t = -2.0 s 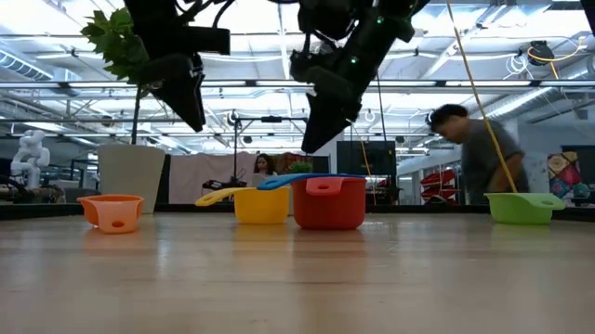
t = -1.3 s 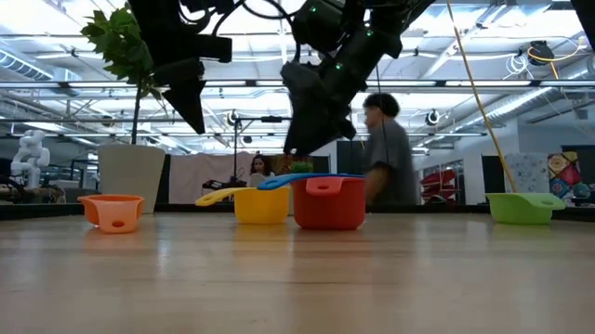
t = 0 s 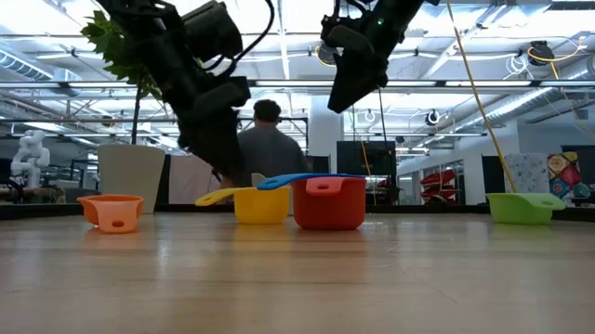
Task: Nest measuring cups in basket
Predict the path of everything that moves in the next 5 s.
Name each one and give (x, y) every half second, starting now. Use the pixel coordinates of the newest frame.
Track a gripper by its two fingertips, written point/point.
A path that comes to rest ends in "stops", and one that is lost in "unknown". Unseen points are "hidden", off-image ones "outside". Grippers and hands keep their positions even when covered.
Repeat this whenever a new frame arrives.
yellow measuring cup: (254, 203) (250, 203) (245, 201) (258, 166) (277, 131) (296, 129) (307, 132) (316, 137) (317, 154) (322, 164) (322, 164)
blue measuring cup: (322, 193) (322, 193) (322, 193) (322, 193) (322, 193) (323, 193) (331, 193) (336, 193) (332, 191) (324, 193) (327, 193)
red measuring cup: (329, 202) (329, 202) (329, 202) (329, 202) (329, 202) (331, 202) (338, 202) (344, 202) (340, 201) (329, 202) (332, 202)
robot's left gripper: (234, 177)/(244, 171) (233, 200)/(248, 194) (243, 199)/(248, 197) (247, 180)/(248, 180) (278, 124)/(279, 123) (293, 142)/(294, 142) (297, 148)/(299, 147) (310, 135)/(312, 134) (317, 149)/(318, 148) (318, 153)/(324, 150) (313, 153)/(319, 148)
robot's right gripper: (329, 109)/(335, 112) (330, 109)/(336, 111) (330, 107)/(335, 110) (343, 102)/(347, 103) (356, 79)/(360, 82) (353, 76)/(356, 79) (355, 98)/(358, 100) stops

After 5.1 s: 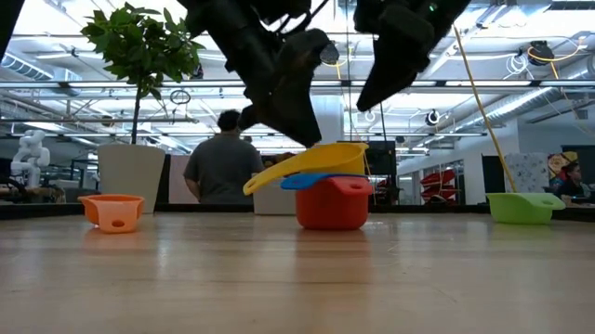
yellow measuring cup: (323, 164) (323, 164) (323, 164) (323, 164) (324, 180) (325, 187) stops
robot's left gripper: (314, 144)/(319, 139) (299, 121)/(305, 116) (300, 118)/(306, 113) (312, 105)/(318, 99) (313, 104)/(319, 97) (273, 129)/(277, 126) (231, 152)/(231, 153) (235, 179)/(235, 179) (250, 171)/(251, 171) (250, 176)/(250, 177) (251, 178)/(252, 178)
robot's right gripper: (356, 106)/(358, 109) (342, 93)/(340, 100) (351, 119)/(349, 121) (353, 139)/(353, 139) (348, 158)/(348, 158) (346, 144)/(346, 144) (403, 132)/(403, 132) (399, 176)/(399, 176) (391, 166)/(391, 166) (390, 155)/(390, 155) (398, 196)/(398, 196)

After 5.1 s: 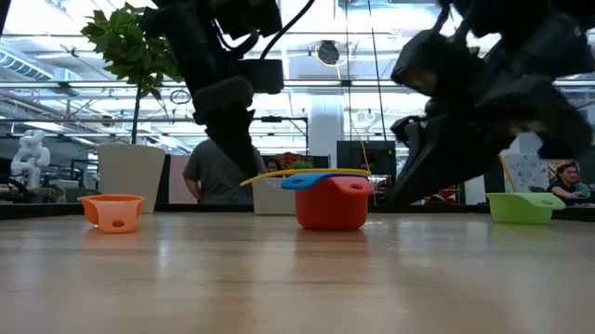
robot's left gripper: (254, 177)/(255, 177) (256, 209)/(257, 210) (271, 198)/(273, 197) (292, 185)/(295, 184) (244, 179)/(244, 179) (131, 175)/(130, 178) (102, 182)/(94, 193) (111, 168)/(111, 177) (132, 142)/(139, 147) (141, 136)/(149, 142) (145, 134)/(152, 139)
robot's right gripper: (389, 204)/(389, 204) (361, 195)/(361, 195) (339, 177)/(339, 177) (327, 164)/(327, 164) (328, 135)/(328, 135) (364, 84)/(363, 84) (436, 117)/(432, 115) (490, 133)/(498, 131) (523, 170)/(537, 169) (525, 175)/(538, 173) (523, 191)/(542, 190)

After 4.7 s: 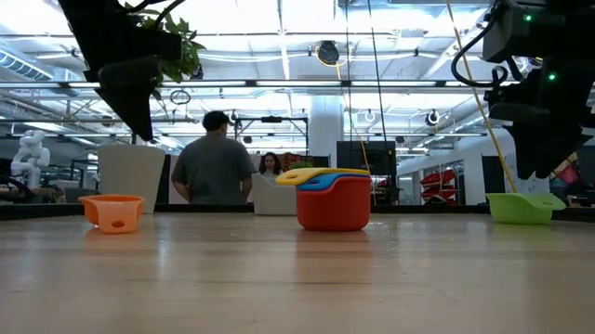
green measuring cup: (523, 207) (525, 207) (524, 205) (521, 199) (431, 142) (367, 112) (352, 129) (350, 149) (344, 154) (341, 156) (346, 166)
robot's left gripper: (142, 136)/(150, 141) (143, 133)/(150, 138) (120, 144)/(127, 151) (118, 144)/(125, 150) (122, 144)/(130, 149) (125, 144)/(133, 148) (151, 137)/(160, 138) (156, 135)/(166, 136) stops
robot's right gripper: (522, 177)/(538, 175) (523, 191)/(541, 190) (534, 223)/(552, 225) (504, 209)/(505, 210) (401, 134)/(401, 134) (356, 154)/(356, 154) (342, 151)/(342, 151) (340, 173)/(340, 173) (334, 169)/(337, 172) (325, 158)/(332, 168) (319, 153)/(330, 168)

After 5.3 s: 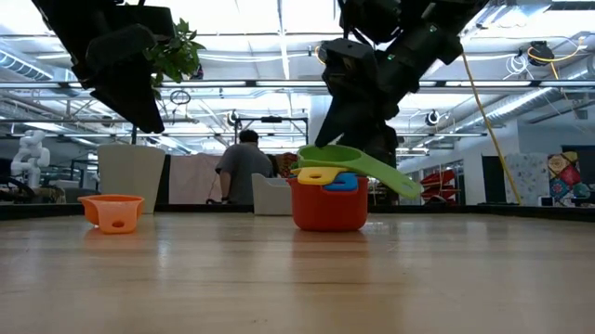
green measuring cup: (346, 167) (346, 167) (346, 167) (346, 167) (346, 168) (343, 172) (340, 177) stops
robot's left gripper: (152, 134)/(162, 133) (152, 134)/(161, 133) (151, 133)/(161, 133) (151, 133)/(161, 133) (151, 134)/(161, 133) (151, 133)/(161, 133) (152, 133)/(162, 132) (150, 133)/(161, 132) (170, 128)/(181, 124) (183, 166)/(193, 167) (231, 196)/(245, 195)
robot's right gripper: (316, 147)/(326, 161) (325, 150)/(334, 159) (320, 140)/(327, 147) (312, 125)/(316, 133) (319, 135)/(319, 135) (332, 156)/(332, 156) (309, 165)/(309, 165) (319, 130)/(319, 130) (395, 173)/(395, 173) (405, 188)/(405, 188) (388, 182)/(388, 182)

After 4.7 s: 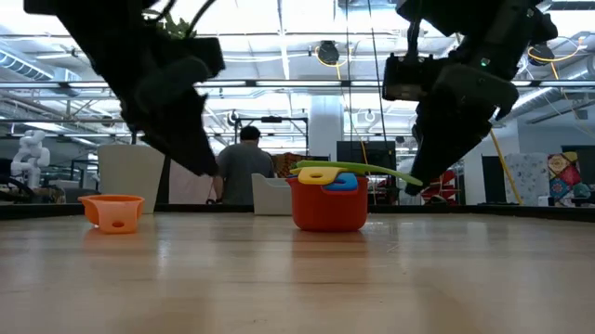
yellow measuring cup: (328, 187) (333, 187) (337, 187) (340, 188) stops
blue measuring cup: (331, 194) (336, 194) (341, 194) stops
red measuring cup: (329, 204) (337, 204) (345, 204) stops
robot's left gripper: (204, 175)/(215, 175) (252, 201)/(269, 196) (280, 182)/(298, 171) (284, 178)/(303, 166) (265, 181)/(282, 174) (234, 134)/(246, 126) (197, 129)/(195, 126) (199, 126)/(196, 124) (197, 125)/(195, 123) (194, 123)/(190, 120) (191, 122)/(187, 118)
robot's right gripper: (405, 194)/(405, 194) (390, 179)/(390, 179) (359, 196)/(359, 196) (333, 168)/(333, 168) (348, 175)/(348, 175) (462, 132)/(462, 132) outside outside outside outside outside

